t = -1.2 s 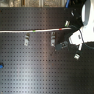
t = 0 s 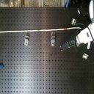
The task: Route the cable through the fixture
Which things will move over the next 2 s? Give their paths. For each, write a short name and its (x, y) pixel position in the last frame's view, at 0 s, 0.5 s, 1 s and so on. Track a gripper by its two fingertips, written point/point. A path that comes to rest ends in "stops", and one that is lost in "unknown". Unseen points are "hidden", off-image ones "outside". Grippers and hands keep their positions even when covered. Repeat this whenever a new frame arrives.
white cable with green and red marks: (41, 30) (40, 30) (37, 30) stops
robot's right gripper: outside (93, 33)/(93, 32) (87, 34)/(88, 33) (89, 33)/(90, 33) (86, 33)/(87, 33)

